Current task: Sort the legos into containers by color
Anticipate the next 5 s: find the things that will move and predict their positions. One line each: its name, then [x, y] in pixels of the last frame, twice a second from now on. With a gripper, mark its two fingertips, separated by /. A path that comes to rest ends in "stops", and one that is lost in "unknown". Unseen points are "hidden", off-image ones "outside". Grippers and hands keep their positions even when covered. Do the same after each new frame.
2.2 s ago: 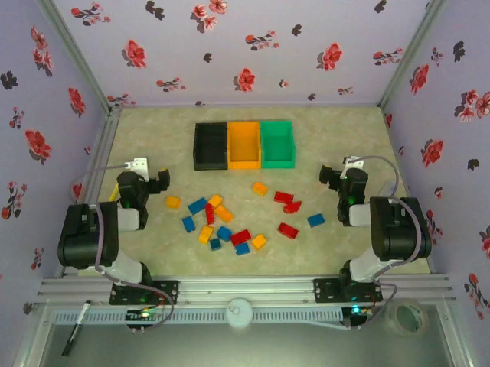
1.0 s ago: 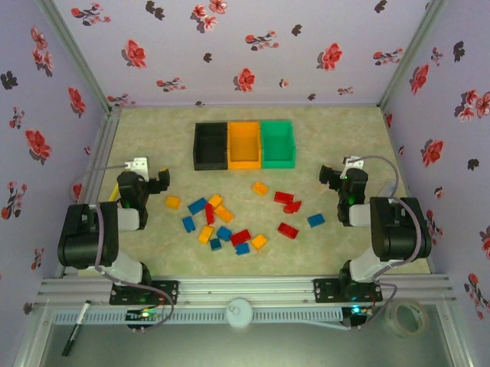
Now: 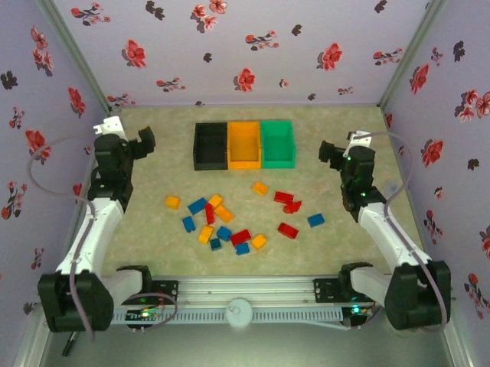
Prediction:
yellow lego brick: [173, 202] [173, 202] [173, 202] [173, 202] [173, 202] [175, 202] [177, 202] [180, 195] [187, 176] [202, 142] [217, 143]
robot's left gripper: [114, 137]/[144, 129] [145, 157]/[175, 150] [173, 176]/[202, 173] [171, 188]/[199, 183] [160, 207]/[185, 200] [166, 208]/[187, 200] [171, 196]/[185, 192] [178, 197]/[184, 195] [183, 167]/[190, 166] [199, 133]/[206, 133] [195, 135]/[212, 135]
robot's right gripper: [330, 142]/[359, 148] [316, 155]/[343, 159] [286, 186]/[310, 184] [272, 188]/[294, 183] [269, 189]/[290, 185] [268, 188]/[288, 184] [267, 187]/[288, 183] [267, 188]/[287, 184] [272, 184]/[293, 181] [275, 183]/[296, 181] [276, 183]/[298, 182]

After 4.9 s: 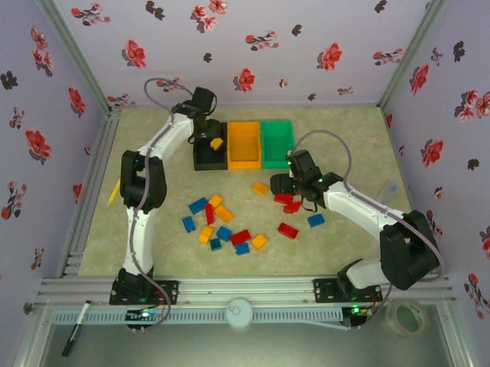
red lego brick: [283, 197] hidden hidden hidden [285, 196] [286, 196] [286, 195] [286, 194] [274, 170] [256, 133] [240, 139]
robot's left gripper: [197, 132]/[213, 132] [190, 141]/[209, 141] [186, 158]/[206, 157] [186, 157]/[205, 156] [182, 156]/[202, 154] [181, 156]/[201, 154] [181, 156]/[201, 155] [181, 157]/[201, 156] [180, 156]/[200, 155] [180, 160]/[200, 159] [178, 165]/[198, 164]
robot's right gripper: [276, 183]/[298, 181] [277, 188]/[298, 186] [276, 197]/[298, 194] [277, 198]/[297, 193] [278, 190]/[297, 187] [275, 189]/[293, 187] [277, 193]/[291, 191] [280, 192]/[287, 191] [274, 169]/[280, 168] [253, 130]/[259, 130] [237, 127]/[252, 128]

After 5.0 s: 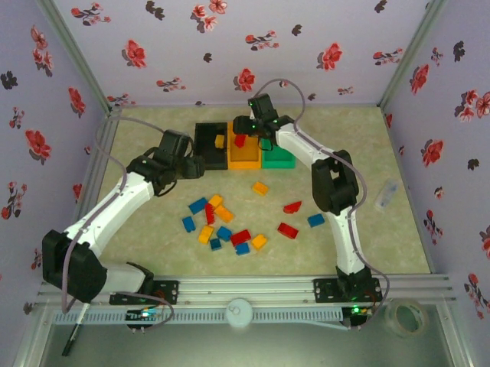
yellow lego brick: [215, 201] [215, 201] [215, 201] [215, 201] [214, 197] [209, 177] [204, 157] [200, 141] [204, 144] [207, 148] hidden
robot's left gripper: [178, 165]/[198, 164] [177, 178]/[198, 176] [194, 189]/[214, 190] [207, 190]/[222, 193] [212, 195]/[224, 199] [213, 199]/[222, 202] [208, 177]/[215, 179] [197, 131]/[204, 131] [195, 126]/[208, 127] [193, 132]/[209, 133] [198, 146]/[215, 146]
robot's right gripper: [237, 127]/[252, 128] [243, 136]/[259, 137] [255, 149]/[271, 149] [267, 166]/[283, 165] [268, 168]/[284, 167] [268, 169]/[285, 168] [273, 170]/[289, 169] [286, 174]/[302, 175] [292, 181]/[309, 181] [302, 199]/[320, 202] [306, 218]/[325, 225]

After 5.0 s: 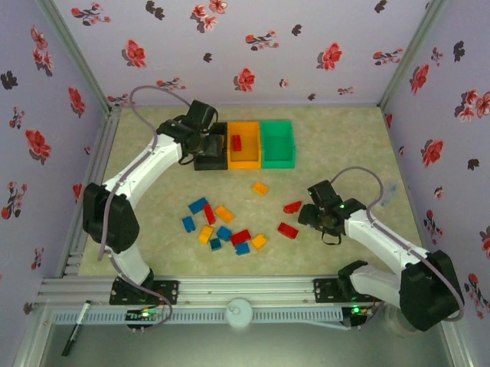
blue lego brick: [315, 220] [315, 220] [315, 220] [312, 221] [313, 220] [297, 189] [280, 158] [273, 141] hidden hidden [276, 142]
robot's left gripper: [198, 146]/[215, 146] [197, 146]/[214, 146] [196, 146]/[213, 147] [196, 147]/[212, 147] [195, 148]/[211, 149] [193, 156]/[209, 157] [193, 169]/[209, 169] [194, 169]/[212, 169] [191, 182]/[209, 182] [194, 202]/[210, 200] [198, 209]/[214, 207]
robot's right gripper: [306, 218]/[325, 225] [307, 213]/[325, 222] [307, 214]/[323, 222] [309, 216]/[321, 221] [310, 214]/[318, 217] [300, 157]/[307, 159] [278, 124]/[285, 125] [263, 127]/[277, 129] [269, 132]/[284, 134] [268, 154]/[283, 154] [268, 158]/[283, 158]

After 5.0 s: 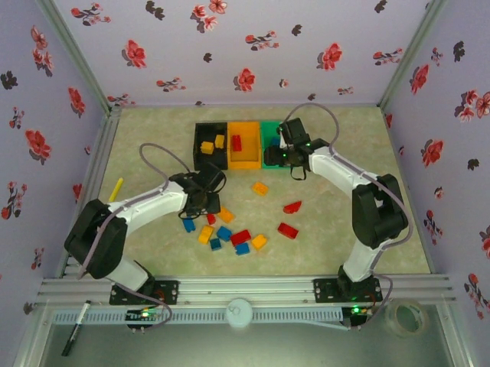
red lego brick: [210, 213] [210, 214] [208, 215] [221, 172] [233, 139] [240, 144] [247, 151] stops
robot's left gripper: [198, 209]/[214, 207] [202, 211]/[214, 210] [206, 211]/[212, 210] [219, 165]/[226, 165] [234, 138]/[240, 138] [238, 141]/[245, 140] [236, 138]/[249, 137] [222, 136]/[236, 135] [194, 167]/[210, 167] [173, 171]/[189, 169] [171, 173]/[187, 171]
robot's right gripper: [268, 158]/[283, 158] [269, 163]/[283, 164] [271, 165]/[286, 166] [277, 172]/[292, 173] [282, 177]/[296, 178] [283, 180]/[298, 182] [279, 183]/[294, 183] [263, 193]/[280, 189] [258, 192]/[274, 186] [257, 190]/[267, 185] [256, 186]/[263, 183]

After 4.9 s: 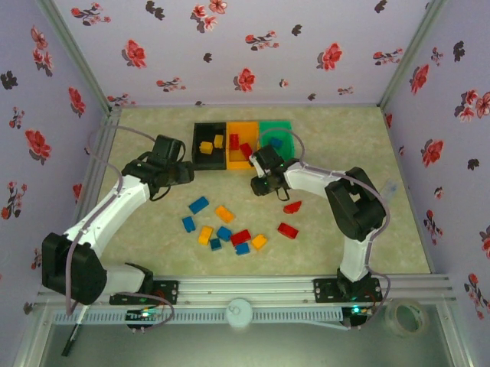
blue lego brick: [188, 224] [188, 224] [188, 224] [188, 224] [188, 224] [188, 224] [189, 222] [192, 214] [195, 206] hidden hidden
robot's left gripper: [171, 173]/[187, 171] [171, 174]/[186, 171] [172, 176]/[187, 173] [173, 179]/[189, 176] [176, 183]/[193, 181] [180, 215]/[196, 211] [182, 226]/[197, 221] [183, 226]/[193, 223] [193, 200]/[201, 199] [224, 149]/[232, 150] [259, 124]/[266, 125]
robot's right gripper: [257, 188]/[264, 185] [241, 159]/[248, 157] [219, 140]/[226, 139] [198, 123]/[214, 121] [205, 135]/[221, 133] [223, 138]/[240, 134] [233, 159]/[250, 155] [238, 161]/[256, 157] [255, 158]/[272, 156] [283, 161]/[302, 161] [290, 166]/[309, 167]

